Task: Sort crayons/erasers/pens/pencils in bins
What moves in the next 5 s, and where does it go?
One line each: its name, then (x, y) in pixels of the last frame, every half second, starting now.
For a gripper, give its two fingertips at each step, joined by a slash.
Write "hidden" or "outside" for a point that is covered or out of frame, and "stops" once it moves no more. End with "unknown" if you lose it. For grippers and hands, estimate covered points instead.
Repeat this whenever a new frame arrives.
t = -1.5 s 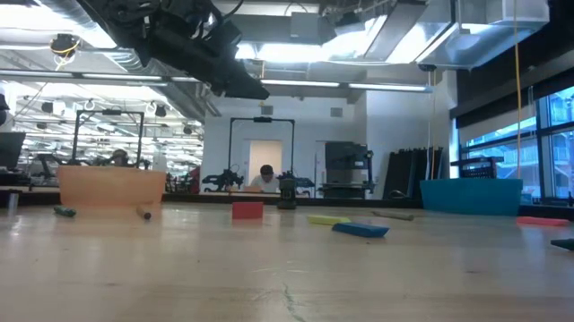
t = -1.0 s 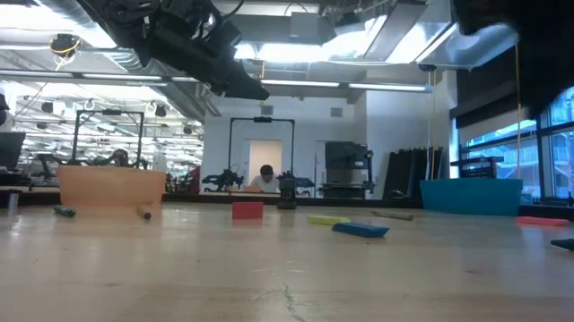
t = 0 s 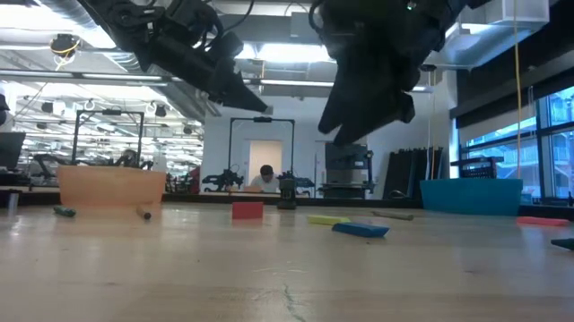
dark pencil: (143, 213) (143, 213) (143, 213) (143, 213) (143, 213) (143, 213) (143, 213) (143, 212) (160, 204) (217, 158) (254, 115)
robot's left gripper: (265, 111)/(266, 111) (264, 113)/(265, 113) (262, 115)/(263, 115) (262, 116)/(263, 115) (228, 130)/(227, 128) (152, 171)/(144, 169) (142, 212)/(132, 214) (145, 222)/(140, 223) (176, 213)/(176, 213) (231, 158)/(231, 158) (280, 90)/(280, 89)
robot's right gripper: (323, 132)/(336, 146) (318, 133)/(331, 146) (305, 127)/(318, 138) (300, 123)/(314, 131) (315, 146)/(321, 143) (287, 134)/(290, 143) (286, 130)/(289, 140) (287, 126)/(289, 137) (284, 121)/(288, 131) (302, 107)/(308, 115) (305, 66)/(309, 84)

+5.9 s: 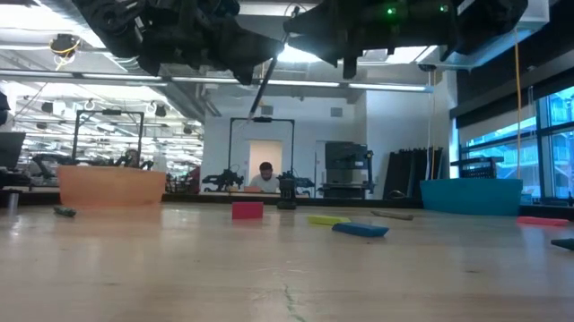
dark pencil: (271, 68) (272, 67) (314, 64) (367, 61) (451, 60) hidden hidden hidden hidden hidden hidden
robot's left gripper: (283, 49)/(283, 48) (283, 49)/(282, 48) (285, 54)/(283, 49) (286, 65)/(283, 55) (281, 86)/(277, 80) (281, 86)/(277, 80) (281, 85)/(278, 79) (282, 80)/(279, 74) stops
robot's right gripper: (284, 29)/(289, 43) (285, 32)/(286, 33) (286, 34)/(287, 36) (309, 45)/(310, 47) (447, 58)/(448, 61) outside outside outside outside outside (532, 83)/(536, 95)

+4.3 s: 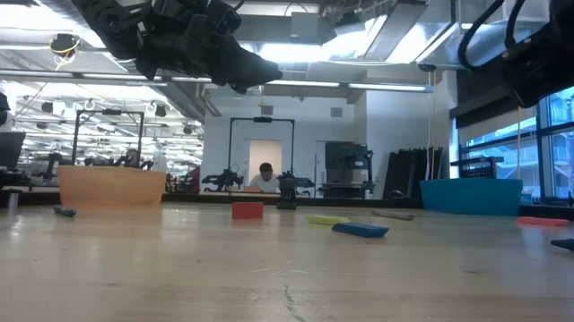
robot's left gripper: (282, 77)/(278, 71) (282, 77)/(278, 71) (282, 77)/(278, 71) (283, 76)/(278, 70) (282, 77)/(278, 71) (282, 77)/(278, 71) (284, 69)/(278, 63) (300, 71)/(293, 64) (334, 84)/(326, 72) (338, 110)/(323, 104) (302, 172)/(304, 168)
robot's right gripper: outside outside (494, 132)/(500, 140) outside outside (473, 171)/(477, 175) (440, 161)/(443, 164) (432, 175)/(433, 174) (413, 168)/(416, 165) (394, 144)/(400, 143) (392, 151)/(400, 150)

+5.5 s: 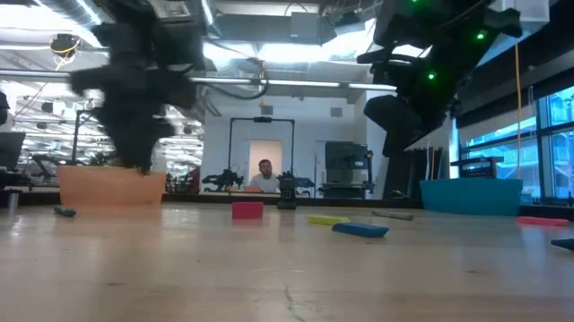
green crayon: (65, 212) (68, 212) (72, 211) (77, 211) (83, 210) (86, 210) (86, 210) (86, 210) (98, 210) (117, 209) (117, 210)
robot's left gripper: (146, 174)/(132, 168) (95, 196)/(75, 193) (77, 206)/(56, 208) (78, 217)/(67, 220) (91, 215)/(86, 216) (92, 215)/(90, 216) (92, 215)/(90, 216) (90, 215)/(88, 216) (91, 214)/(90, 215) (110, 210)/(109, 211) (128, 188)/(127, 188)
robot's right gripper: (385, 155)/(393, 152) (373, 154)/(380, 151) (371, 155)/(378, 151) (361, 142)/(367, 138) (369, 159)/(375, 155) (346, 164)/(352, 163) (343, 161)/(348, 160) (338, 150)/(343, 149) (341, 150)/(346, 148) stops

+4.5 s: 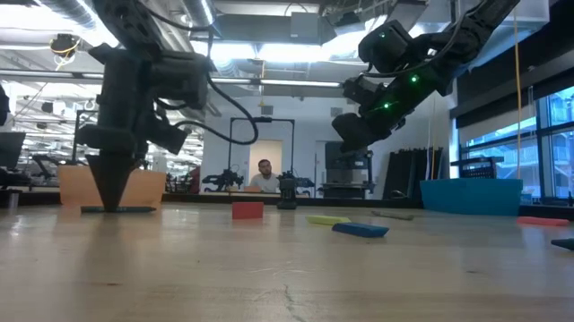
robot's left gripper: (110, 210)/(109, 211) (128, 188)/(127, 188) (151, 150)/(152, 150) (147, 144)/(148, 145) (148, 149)/(150, 150) (164, 153)/(164, 152) (156, 173)/(153, 168) (160, 178)/(157, 175) (159, 194)/(155, 194) (165, 191)/(164, 190) (161, 190)/(158, 188)
robot's right gripper: (342, 150)/(347, 148) (343, 150)/(347, 148) (342, 150)/(347, 148) (338, 149)/(343, 147) (339, 149)/(344, 148) (331, 149)/(336, 149) (324, 149)/(329, 150) (318, 147)/(321, 148) (318, 147)/(321, 148) (318, 147)/(321, 148) (314, 139)/(317, 141)

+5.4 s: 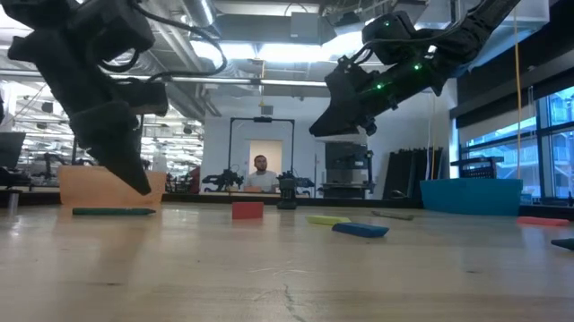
green crayon: (113, 211) (113, 211) (113, 211) (119, 210) (129, 208) (140, 204) (174, 177) (171, 175) (151, 155) (131, 134) hidden
robot's left gripper: (146, 194)/(147, 194) (136, 198)/(135, 200) (127, 215)/(126, 217) (126, 219)/(126, 220) (140, 212)/(140, 213) (153, 205)/(153, 205) (187, 179)/(188, 179) (184, 177)/(185, 177) (181, 163)/(181, 163) (138, 137)/(139, 138) (122, 132)/(126, 133)

